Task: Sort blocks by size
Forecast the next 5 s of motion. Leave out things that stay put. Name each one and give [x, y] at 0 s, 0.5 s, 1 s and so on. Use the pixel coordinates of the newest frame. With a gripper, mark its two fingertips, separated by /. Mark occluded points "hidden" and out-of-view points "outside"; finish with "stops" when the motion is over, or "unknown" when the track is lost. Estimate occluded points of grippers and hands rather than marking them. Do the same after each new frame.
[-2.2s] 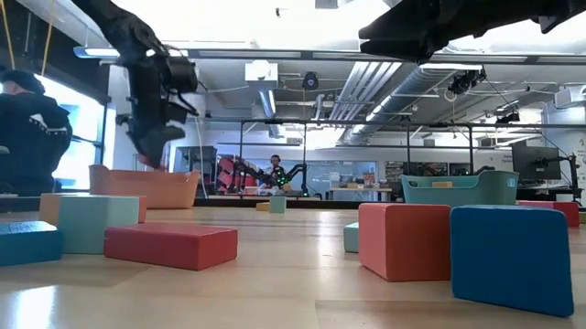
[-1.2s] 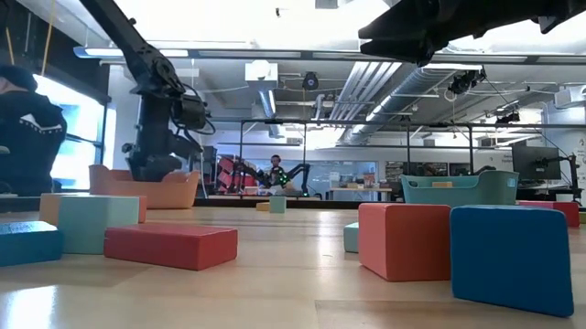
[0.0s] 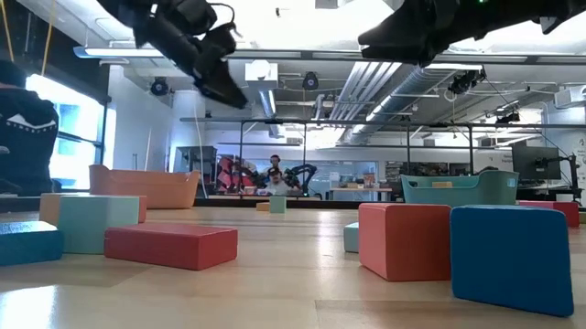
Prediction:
mint green cube: [277, 205] [277, 205] [277, 205] [279, 205] [288, 200] [299, 162] [309, 101] [325, 67] [327, 67] hidden hidden
robot's left gripper: [244, 108]/[246, 103] [285, 148]/[286, 145] [277, 193]/[277, 196] [275, 203]/[275, 207] [282, 206]/[282, 208] [293, 166]/[292, 165] [315, 106]/[313, 98] [326, 76]/[322, 66] [326, 82]/[322, 64] [331, 102]/[333, 79] [337, 89]/[340, 72]
robot's right gripper: [359, 41]/[362, 53] [360, 41]/[363, 54] [360, 41]/[363, 54] [360, 41]/[363, 55] [360, 40]/[363, 54] [379, 84]/[364, 84] [341, 106]/[329, 83] [321, 88]/[313, 64] [326, 76]/[323, 67] outside/[503, 5] outside

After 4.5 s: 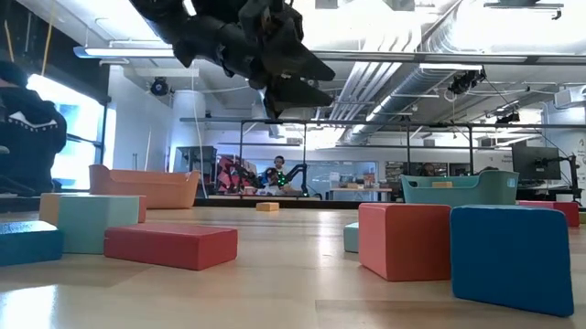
dark blue block: [511, 260] [511, 260] [511, 260] [511, 260] [511, 260] [511, 260] [511, 260] [511, 260] [511, 260] [511, 260] [500, 229]
robot's left gripper: [331, 102]/[333, 79] [337, 89]/[340, 72] [342, 80]/[346, 62] [340, 83]/[346, 65] [340, 83]/[346, 65] [346, 71]/[352, 52] [358, 78]/[366, 62] [360, 108]/[368, 91] [357, 108]/[367, 85] [337, 81]/[354, 54] [312, 60]/[333, 27]
robot's right gripper: outside/[503, 5] outside outside outside outside [517, 67]/[509, 72] [436, 149]/[437, 141] [429, 168]/[414, 165] [538, 141]/[451, 158] outside/[449, 222] [532, 263]/[462, 252]

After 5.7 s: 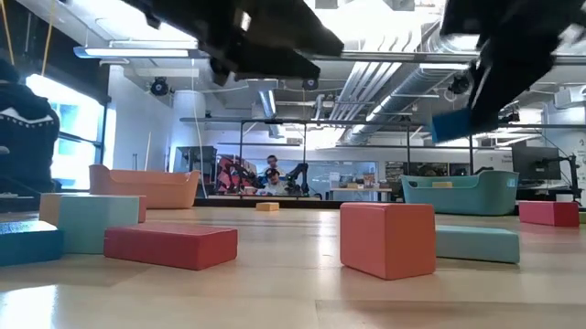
dark blue block: [461, 124] [449, 155] [451, 166] [451, 171] hidden hidden hidden hidden hidden hidden hidden
robot's left gripper: [321, 75]/[341, 55] [329, 98]/[347, 96] [332, 87]/[351, 79] [308, 61]/[331, 48] [294, 39]/[318, 13] [276, 35]/[300, 12] [296, 133]/[312, 130] [314, 77]/[330, 62] [302, 11]/outside stops
robot's right gripper: [469, 127]/[463, 130] [451, 156]/[458, 154] [453, 162]/[460, 159] [450, 172]/[458, 168] [453, 172]/[461, 169] [440, 177]/[451, 171] [480, 176]/[492, 169] [473, 181]/[484, 175] [483, 180]/[484, 180] [467, 186]/[467, 186] [433, 172]/[434, 172]

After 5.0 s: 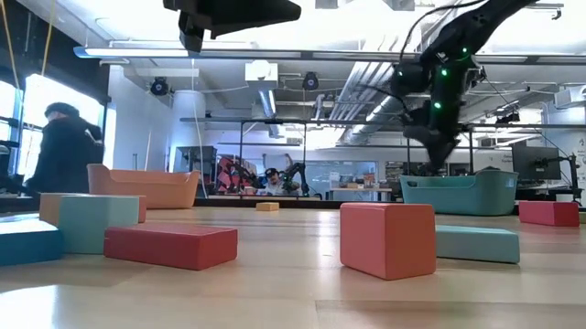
orange cube: [59, 210] [59, 210] [59, 210] [59, 210] [59, 210] [59, 210] [57, 210] [56, 208] [49, 192] [225, 79] [290, 22]
robot's left gripper: [302, 10]/outside outside [182, 90]/[192, 89] [157, 138]/[166, 140] [83, 161]/[90, 161] [19, 205]/outside [51, 221]/outside [86, 220]/[48, 226] [44, 201]/[29, 202] [230, 94]/[225, 85] [306, 31]/[303, 20]
robot's right gripper: [433, 172]/[434, 172] [350, 132]/[350, 132] [350, 108]/[350, 109] [327, 131]/[328, 131] [323, 130]/[323, 132] [320, 120]/[321, 123] [322, 128]/[323, 131] [323, 131]/[324, 134] [330, 133]/[330, 135] [311, 72]/[306, 68] [305, 44]/[301, 23]

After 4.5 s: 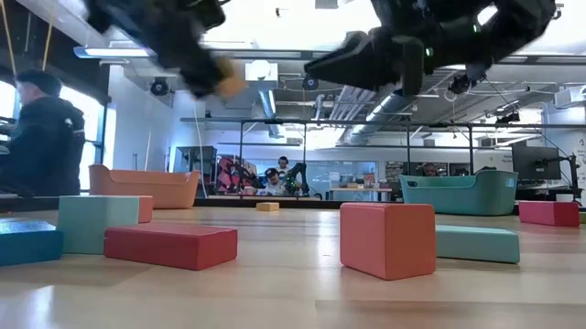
orange cube: [225, 79] [290, 22] [300, 9] [305, 2] [336, 3] [386, 5] hidden hidden hidden hidden hidden
robot's left gripper: [230, 94]/[225, 85] [306, 31]/[303, 20] [315, 15]/[311, 3] [318, 2]/outside [321, 18]/outside [320, 24]/outside [323, 19]/outside [323, 20]/outside [323, 21]/outside [324, 21]/outside [323, 23]/outside
robot's right gripper: [311, 72]/[306, 68] [305, 44]/[301, 23] [313, 21]/outside [304, 8]/outside [314, 15]/[315, 7] outside/[550, 18] outside outside outside outside [578, 65]/outside

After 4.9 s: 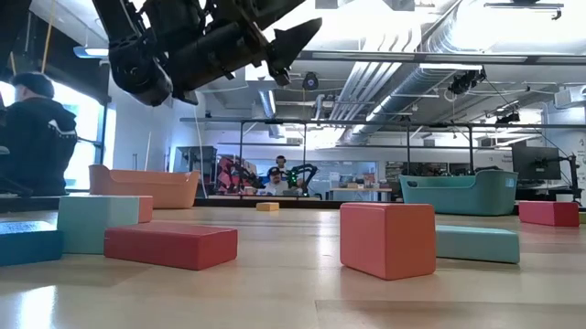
red rectangular block: [548, 214] [548, 214] [548, 214] [518, 210] [432, 132] [434, 172] hidden hidden hidden hidden hidden
olive green block: [566, 217] [566, 217] [566, 217] [566, 217] [566, 217] [566, 217] [566, 217] [566, 217] [566, 217] [554, 215] [500, 208]
robot's left gripper: [324, 21]/outside [310, 66]/[313, 51] [295, 79]/[300, 70] [297, 88]/[301, 80] [299, 80]/[304, 72] [300, 78]/[304, 70] [300, 78]/[305, 68] [300, 76]/[305, 67] [303, 67]/[307, 56] [304, 60]/[308, 49] [304, 59]/[308, 48]
robot's right gripper: outside [551, 176]/[578, 166] [531, 214]/[562, 206] [510, 219]/[525, 216] [426, 138]/[435, 136] [426, 176]/[436, 176] [422, 180]/[437, 181] [463, 145]/[474, 144] [558, 192]/[562, 190] [570, 208]/[570, 208] [465, 187]/[465, 187]

